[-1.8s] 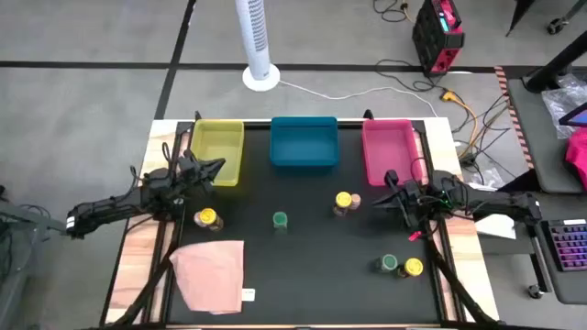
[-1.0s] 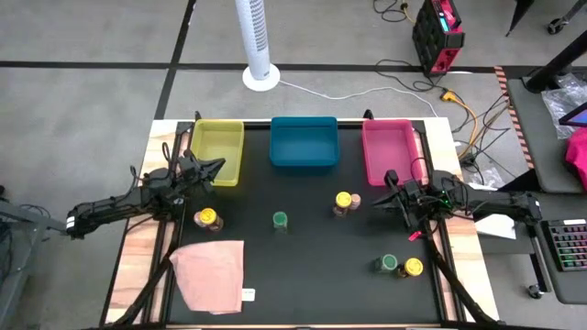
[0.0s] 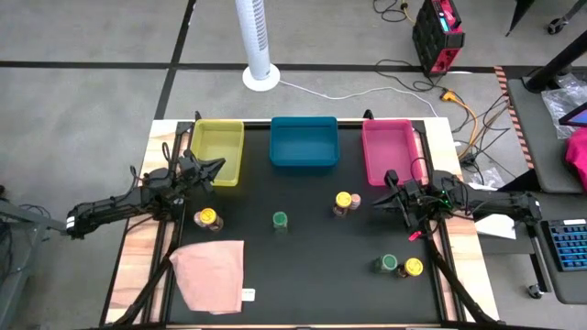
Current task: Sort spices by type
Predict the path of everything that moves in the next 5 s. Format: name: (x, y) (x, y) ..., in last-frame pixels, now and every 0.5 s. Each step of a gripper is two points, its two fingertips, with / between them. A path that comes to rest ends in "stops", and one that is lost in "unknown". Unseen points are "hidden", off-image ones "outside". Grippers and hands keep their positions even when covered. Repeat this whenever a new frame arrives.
left gripper: (226, 159)/(226, 161) (226, 159)/(226, 161) (226, 159)/(226, 161) (225, 159)/(225, 161) (225, 158)/(225, 159) (226, 160)/(226, 162) (228, 165)/(228, 167) (239, 176)/(239, 178) (257, 187)/(257, 189) (261, 183)/(261, 185) (261, 180)/(261, 182)
right gripper: (371, 205)/(371, 204) (372, 205)/(372, 204) (372, 205)/(372, 204) (371, 200)/(371, 199) (370, 194)/(370, 192) (367, 182)/(367, 180) (359, 181)/(359, 179) (354, 184)/(353, 180) (349, 188)/(347, 182) (346, 201)/(341, 185) (344, 208)/(338, 189)

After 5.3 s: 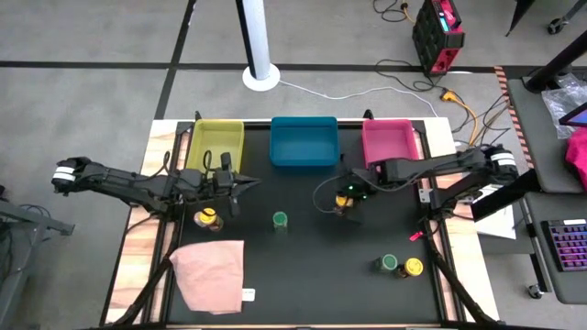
yellow-lidded dark spice jar: (342, 204) (342, 204) (341, 204) (314, 183) (300, 164) (305, 146) (310, 131) (316, 130) stops
left gripper: (261, 180)/(261, 182) (261, 181)/(261, 182) (261, 181)/(261, 182) (257, 175)/(257, 178) (252, 172)/(252, 175) (246, 173)/(246, 175) (240, 174)/(240, 175) stops
right gripper: (343, 212)/(338, 192) (341, 211)/(338, 193) (341, 208)/(338, 197) (314, 189)/(312, 178) (298, 169)/(300, 159) (302, 150)/(308, 141) (306, 135)/(316, 127) (310, 134)/(321, 126) stops

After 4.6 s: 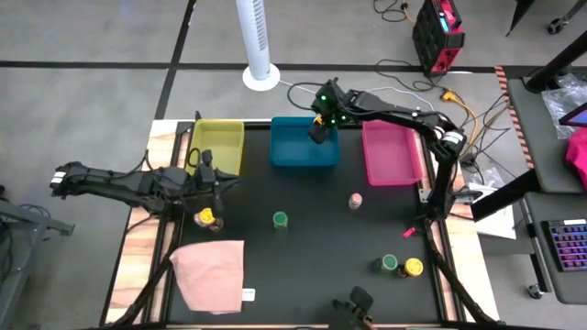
left gripper: (242, 177)/(242, 179) (242, 176)/(242, 178) (241, 175)/(241, 177) (241, 175)/(241, 177) (241, 175)/(241, 177) (243, 177)/(243, 178) (253, 184)/(253, 186) (265, 193)/(265, 196) (273, 202)/(271, 207) (278, 210)/(275, 219) (284, 218)/(279, 231)
right gripper: (314, 132)/(323, 123) (315, 135)/(324, 126) (316, 138)/(325, 128) (313, 137)/(325, 125) (310, 136)/(326, 122) (325, 171)/(326, 153) (353, 209)/(347, 192) (346, 224)/(338, 207) (345, 227)/(337, 210) (348, 227)/(341, 210) (350, 227)/(344, 211)

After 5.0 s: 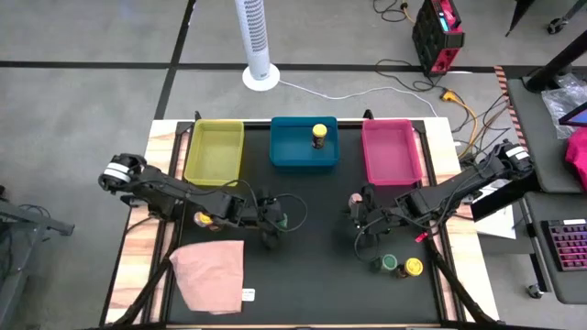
green-lidded spice jar: (280, 223) (274, 209) (269, 195) hidden hidden hidden hidden hidden hidden hidden hidden
left gripper: (284, 218)/(279, 231) (279, 205)/(274, 217) (273, 191)/(269, 204) (258, 174)/(258, 185) (238, 155)/(242, 164) (218, 135)/(227, 143) (213, 128)/(224, 136) (217, 129)/(228, 137) (218, 129)/(229, 138) (217, 129)/(230, 138) (218, 131)/(234, 144)

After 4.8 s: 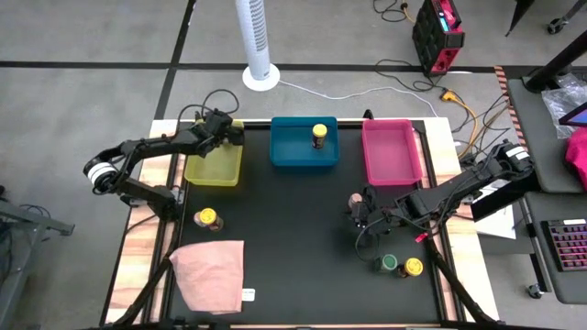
left gripper: (216, 127)/(232, 139) (221, 135)/(236, 151) (226, 143)/(241, 162) (230, 153)/(243, 175) (227, 170)/(240, 192) (224, 187)/(236, 209) (221, 191)/(233, 210) (219, 187)/(231, 202) (221, 180)/(232, 199) (223, 173)/(233, 197) (224, 169)/(233, 195)
right gripper: (350, 227)/(344, 212) (350, 227)/(344, 210) (350, 226)/(344, 209) (350, 225)/(343, 208) (349, 225)/(341, 206) (347, 225)/(339, 205) (346, 220)/(339, 201) (346, 214)/(340, 196) (346, 211)/(340, 193) (346, 207)/(340, 189) (347, 206)/(341, 188)

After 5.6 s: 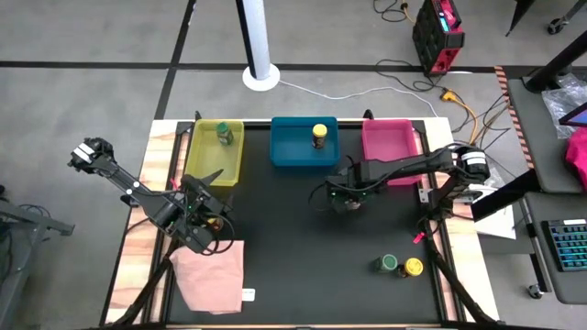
small pink spice shaker: (354, 202) (354, 202) (354, 202) (353, 202) (350, 197) (345, 186) (343, 173) (352, 152) (367, 136) (376, 128) (379, 133)
right gripper: (351, 210)/(346, 192) (353, 211)/(349, 194) (354, 209)/(350, 196) (354, 207)/(351, 197) (351, 202)/(348, 192) (346, 190)/(343, 181) (343, 176)/(342, 167) (349, 156)/(354, 147) (363, 138)/(370, 131) (372, 131)/(380, 124) (375, 136)/(382, 128)

